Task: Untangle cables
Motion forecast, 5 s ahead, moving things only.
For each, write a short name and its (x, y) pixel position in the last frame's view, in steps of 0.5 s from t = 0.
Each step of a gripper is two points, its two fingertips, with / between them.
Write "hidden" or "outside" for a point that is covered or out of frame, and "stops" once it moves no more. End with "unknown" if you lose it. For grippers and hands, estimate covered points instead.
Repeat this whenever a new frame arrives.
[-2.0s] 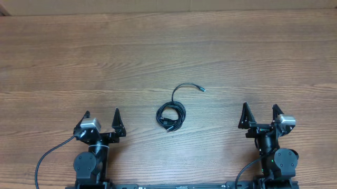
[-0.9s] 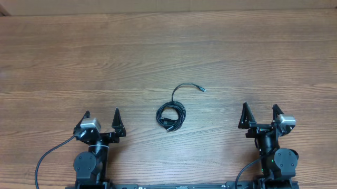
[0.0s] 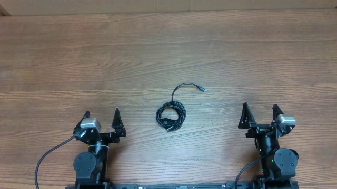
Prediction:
robot's left gripper: (90, 112)/(117, 110) (90, 112)/(117, 110) (90, 112)/(117, 110) (91, 116)/(117, 113) (88, 119)/(116, 116) (92, 107)/(121, 104) (96, 96)/(124, 93) (129, 91)/(151, 94) (156, 106)/(163, 107) (158, 110)/(165, 112) (161, 110)/(164, 111)
robot's right gripper: (247, 104)/(273, 106) (247, 104)/(273, 106) (247, 104)/(273, 106) (244, 106)/(270, 107) (247, 106)/(275, 109) (248, 105)/(277, 109) (237, 100)/(264, 105) (233, 97)/(258, 100) stops

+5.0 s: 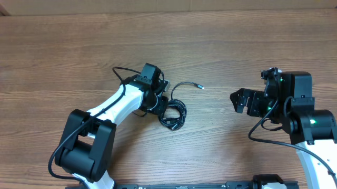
black cable with small silver plug: (176, 108) (184, 100) (199, 100) (206, 96) (207, 95) (212, 105) (212, 111) (212, 115) (212, 115) (211, 115) (206, 109)
black USB cable with large plug: (173, 115) (181, 106) (195, 104) (203, 100) (207, 98) (211, 105) (208, 111) (206, 114) (206, 114) (205, 114) (197, 105)
robot's left gripper: (161, 110)/(164, 111) (178, 98)/(178, 98) (194, 96)/(195, 96) (203, 91)/(203, 91) (205, 92)/(205, 92) (189, 102)/(189, 102) (157, 104)/(167, 104) (177, 93)/(188, 94) (187, 97)/(199, 95) (199, 106)/(199, 106) (181, 88)/(181, 88)
robot's right gripper: (233, 97)/(258, 101) (230, 98)/(255, 101) (220, 104)/(240, 109) (211, 107)/(226, 111) (222, 103)/(227, 105) (235, 112)/(235, 112) (246, 115)/(246, 115) stops

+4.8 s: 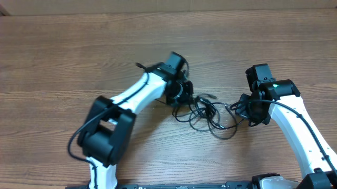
black cable with small silver plug: (210, 115) (201, 100) (196, 107) (195, 106) (197, 101) (211, 94) (218, 101) (222, 107) (226, 111) (231, 116) (232, 116)
black USB cable with large plug: (203, 113) (187, 92) (181, 103) (181, 104) (183, 104) (191, 106) (197, 109) (198, 110) (198, 112) stops
robot's left gripper: (193, 102)/(193, 102) (167, 72)/(167, 72) (144, 76)/(147, 74) (142, 83)/(152, 81) (163, 94)/(172, 93) (172, 107)/(172, 107) (153, 99)/(153, 99) (162, 97)/(169, 98) (179, 102)/(190, 107) (182, 104)/(193, 108) (188, 111)/(199, 116)
robot's right gripper: (246, 116)/(246, 116) (245, 116)/(245, 116) (245, 116)/(245, 116) (241, 113)/(241, 113) (240, 98)/(240, 98) (253, 61)/(253, 61) (278, 81)/(278, 81) (277, 85)/(282, 88) (259, 95)/(274, 107) (234, 110)/(244, 118) (223, 113)/(231, 120)

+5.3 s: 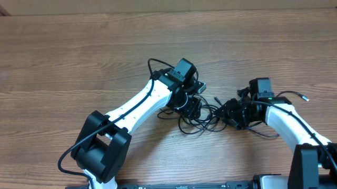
black cable with small silver plug: (233, 116) (232, 117) (231, 117) (231, 117) (233, 115) (233, 104) (226, 94) (221, 98) (221, 98) (222, 97) (224, 96)
black USB cable with large plug: (198, 114) (197, 116) (194, 117) (192, 118) (197, 115) (205, 102) (207, 96) (208, 101) (209, 103) stops
robot's left gripper: (189, 112)/(199, 117) (187, 115)/(197, 119) (185, 117)/(193, 121) (184, 124)/(185, 124) (169, 124)/(169, 124) (155, 106)/(161, 106) (178, 99)/(185, 101) (180, 96)/(190, 97) (192, 94)/(199, 98) (178, 95)/(191, 98) (201, 89)/(214, 95)
robot's right gripper: (216, 114)/(222, 120) (217, 119)/(219, 121) (214, 121)/(214, 121) (214, 121)/(214, 121) (217, 120)/(217, 120) (225, 77)/(225, 77) (205, 70)/(205, 70) (201, 70)/(201, 70) (201, 69)/(203, 70) (242, 93)/(254, 97) (262, 91)/(279, 104)

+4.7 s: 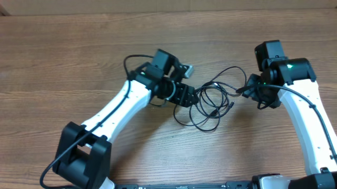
black cable with small silver plug: (222, 96) (225, 95) (228, 95) (230, 94) (229, 94) (224, 85) (197, 78) (165, 81) (158, 88) stops
black USB cable with large plug: (211, 105) (211, 105) (211, 106) (210, 105) (210, 103) (208, 96) (203, 93) (199, 93) stops
robot's left gripper: (185, 97)/(198, 101) (207, 87)/(222, 93) (220, 96)/(233, 96) (226, 98)/(231, 97) (223, 89)/(223, 89) (170, 61)/(170, 61) (130, 52)/(130, 52) (58, 87)/(58, 87) (93, 85)/(93, 85) (138, 88)/(143, 87) (133, 92)/(140, 92)
robot's right gripper: (249, 94)/(264, 100) (271, 92)/(287, 107) (273, 93)/(289, 109) (272, 97)/(287, 113) (271, 98)/(287, 115) (262, 93)/(281, 111) (227, 89)/(249, 98) (226, 93)/(248, 100) (227, 94)/(248, 101) stops

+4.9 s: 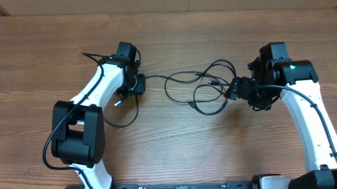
black cable with small silver plug: (158, 88) (158, 88) (157, 88) (109, 88) (61, 89) (59, 91) (87, 93) (97, 93) (97, 93) (95, 93) (91, 92)
black USB cable with large plug: (200, 93) (200, 93) (200, 93) (198, 90) (195, 88) stops
robot's left gripper: (134, 92)/(141, 92) (134, 97)/(141, 97) (129, 96)/(129, 96) (43, 55)/(43, 55) (25, 56)/(25, 56) (27, 57)/(28, 56) (22, 64)/(36, 50) (79, 55)/(94, 49) (129, 77)/(140, 75) (141, 92)/(147, 91) (112, 91)/(112, 91)

